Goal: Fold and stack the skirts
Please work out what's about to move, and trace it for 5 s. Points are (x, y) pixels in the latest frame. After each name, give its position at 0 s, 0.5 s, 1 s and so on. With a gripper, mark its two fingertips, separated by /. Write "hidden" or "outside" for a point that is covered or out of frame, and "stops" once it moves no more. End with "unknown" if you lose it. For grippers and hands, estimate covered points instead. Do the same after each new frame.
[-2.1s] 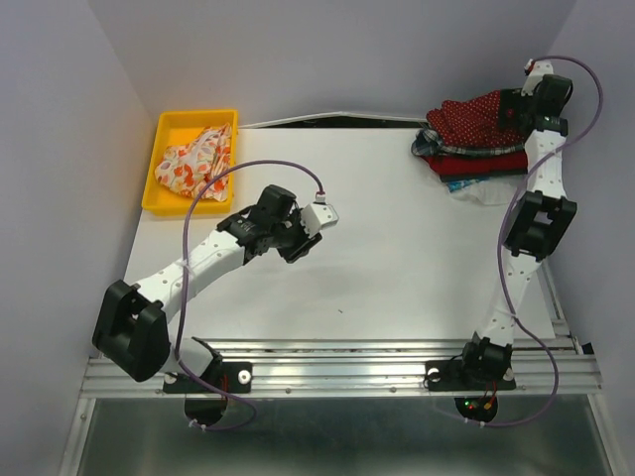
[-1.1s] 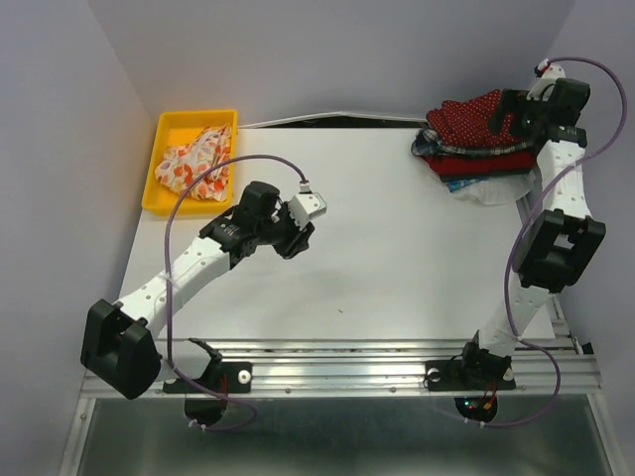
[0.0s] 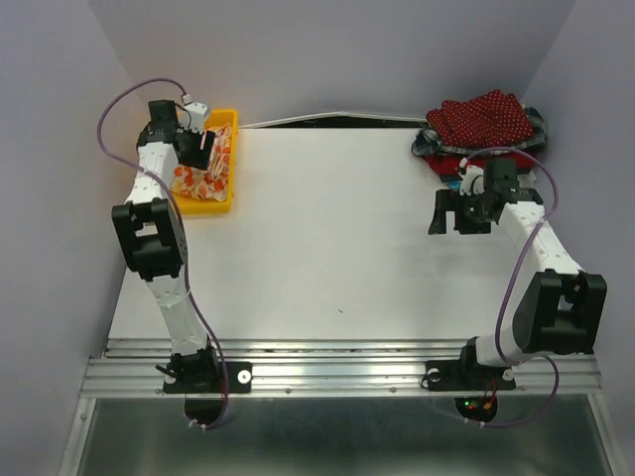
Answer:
orange floral skirt: (197, 165) (212, 167) (273, 178) (316, 212) (331, 278) (334, 292) (334, 292) (334, 292) (334, 284) (328, 253) (313, 251)
robot's left gripper: (186, 157)/(209, 164) (197, 176)/(197, 176) (195, 74)/(195, 74) (296, 208)/(305, 220) (294, 220)/(302, 233) (340, 224)/(340, 244) (352, 256)/(350, 262) (348, 239)/(341, 257) (349, 255)/(347, 259) (323, 177)/(323, 177) (311, 193)/(311, 193)
robot's right gripper: (430, 232)/(459, 232) (430, 233)/(459, 232) (428, 226)/(457, 226) (421, 230)/(446, 228) (416, 256)/(438, 250) (412, 270)/(432, 263) (419, 275)/(440, 267) (420, 276)/(442, 266) (423, 280)/(444, 269) (416, 268)/(437, 259) (409, 240)/(431, 226)

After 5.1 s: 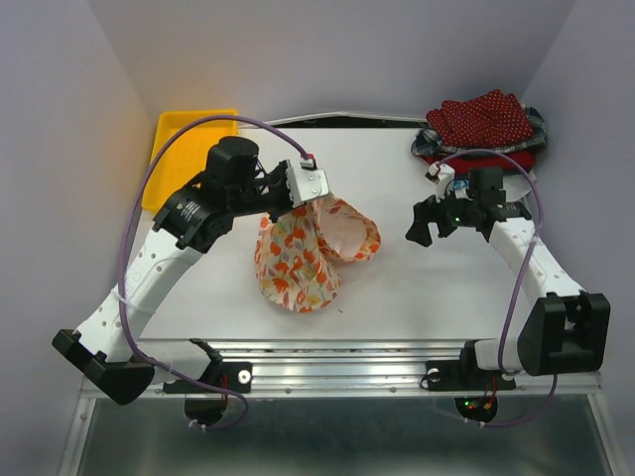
orange floral skirt: (311, 251) (311, 252) (314, 243) (329, 227) (344, 235) (354, 249) (366, 237) (367, 230) (367, 230) (367, 230) (366, 216)
robot's left gripper: (311, 194)/(311, 194) (311, 194)/(311, 194) (318, 182)/(318, 182) (310, 179)/(310, 179) (284, 197)/(284, 197) (299, 215)/(299, 215) (242, 170)/(263, 180) (284, 235)/(296, 262) (286, 255)/(300, 276) (285, 266)/(301, 276) (299, 274)/(299, 274)
robot's right gripper: (405, 235)/(426, 219) (386, 240)/(401, 222) (369, 268)/(383, 250) (385, 213)/(385, 213) (430, 163)/(430, 163) (431, 175)/(431, 175) (424, 167)/(455, 160) (448, 260)/(469, 247) (448, 263)/(466, 255) (442, 270)/(453, 266) (448, 260)/(448, 260)

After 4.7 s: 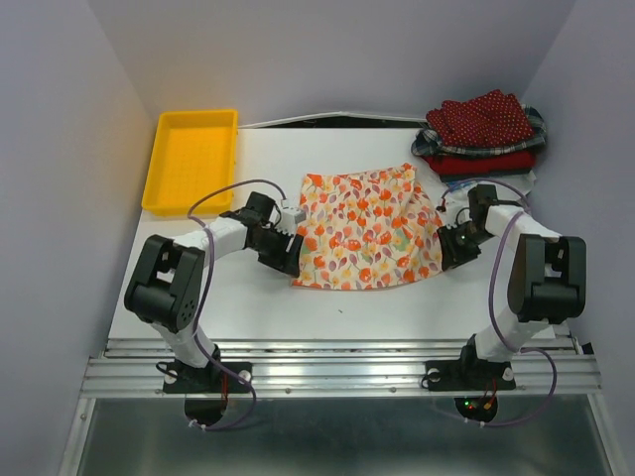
orange floral skirt: (367, 230) (366, 209) (362, 194) (359, 174) (350, 194) (341, 239) (341, 241) (341, 241) (341, 241) (344, 241) (334, 248)
robot's left gripper: (286, 268)/(300, 275) (288, 255)/(288, 255) (267, 191)/(267, 191) (273, 127)/(273, 127) (253, 199)/(264, 213) (245, 215)/(263, 238) (260, 167)/(277, 175) (272, 183)/(287, 188) (271, 199)/(287, 209) (275, 238)/(286, 244) (281, 180)/(294, 188)
robot's right gripper: (444, 269)/(451, 267) (454, 237)/(454, 237) (474, 172)/(474, 172) (470, 116)/(470, 116) (456, 205)/(477, 192) (453, 219)/(471, 210) (407, 178)/(425, 175) (402, 187)/(416, 184) (394, 168)/(406, 164) (396, 193)/(398, 191) (403, 263)/(405, 261)

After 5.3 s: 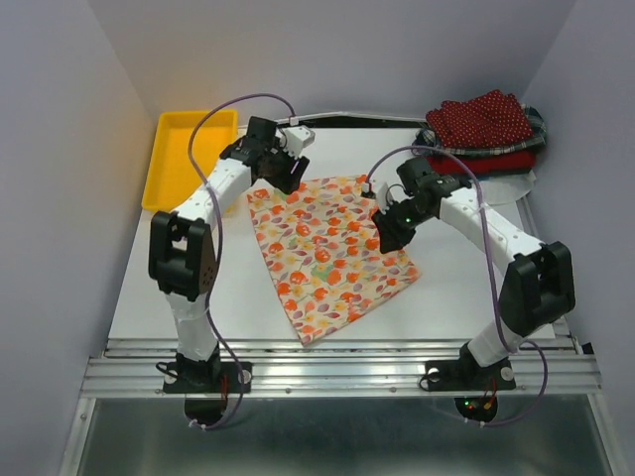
orange floral skirt: (327, 252) (323, 264) (319, 279) (320, 280) (322, 277) (322, 277) (324, 277) (328, 270) (332, 262) (336, 257) (340, 251)
robot's left gripper: (284, 176)/(299, 188) (284, 226)/(298, 240) (284, 207)/(298, 219) (291, 203)/(304, 215) (288, 163)/(300, 178) (289, 178)/(296, 192) (282, 177)/(290, 192) (285, 192)/(288, 199) (285, 165)/(285, 165) (278, 180)/(278, 180) (265, 238)/(277, 271)
robot's right gripper: (382, 253)/(384, 250) (390, 268)/(391, 266) (366, 311)/(368, 308) (378, 237)/(380, 236) (379, 220)/(387, 212) (381, 212)/(391, 200) (385, 221)/(390, 214) (388, 217)/(388, 217) (394, 177)/(394, 177) (407, 179)/(407, 179) (410, 259)/(422, 233)

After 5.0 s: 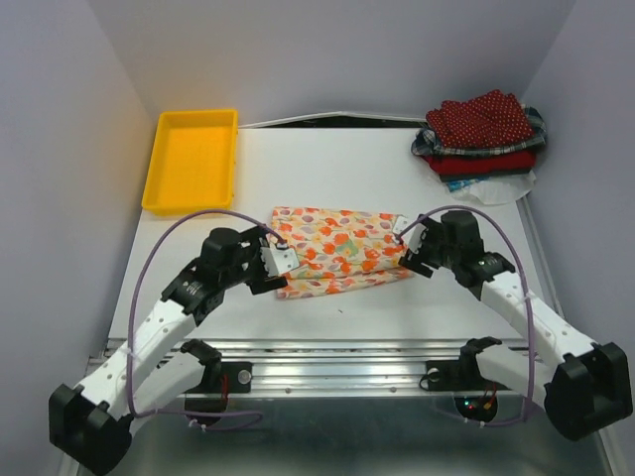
orange floral skirt: (340, 251) (340, 251) (340, 251) (340, 251) (340, 251) (343, 253) (346, 254) (346, 254) (346, 254) (347, 257) (348, 265)
robot's left gripper: (265, 238)/(277, 271) (276, 252)/(281, 261) (278, 254)/(289, 285) (283, 249)/(294, 279) (286, 265)/(292, 296) (283, 254)/(290, 284) (282, 273)/(283, 290) (281, 271)/(283, 283) (283, 273)/(283, 273) (285, 270)/(285, 270) (287, 304)/(286, 319)
robot's right gripper: (410, 259)/(422, 233) (400, 255)/(409, 243) (395, 257)/(406, 247) (393, 266)/(404, 260) (399, 258)/(399, 258) (408, 260)/(408, 260) (409, 262)/(409, 262) (409, 262)/(409, 262) (408, 257)/(408, 257) (416, 248)/(416, 248) (414, 278)/(429, 263)

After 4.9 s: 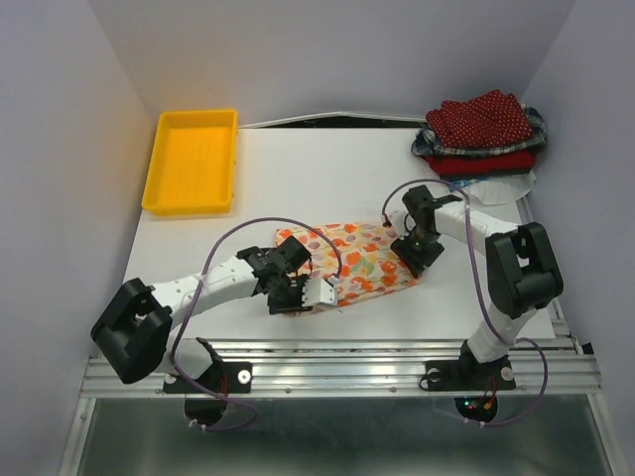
orange floral skirt: (347, 265) (352, 266) (353, 262) (354, 258) (353, 256) (349, 257) (344, 255) (337, 248) (332, 247) (333, 254) (333, 266)
robot's left gripper: (289, 304)/(288, 313) (293, 289)/(293, 297) (307, 321)/(306, 323) (299, 292)/(299, 292) (278, 220)/(285, 230) (320, 255)/(321, 284) (335, 305)/(322, 332) (331, 300)/(323, 323) (340, 289)/(335, 308) (337, 300)/(337, 300) (332, 326)/(332, 326)
robot's right gripper: (416, 277)/(427, 266) (403, 229)/(415, 218) (388, 232)/(392, 229) (412, 270)/(413, 268) (360, 286)/(363, 283) (362, 283)/(366, 279) (343, 294)/(348, 293) (331, 287)/(335, 288) (329, 289)/(333, 290) (328, 283)/(332, 284) (342, 210)/(355, 206)

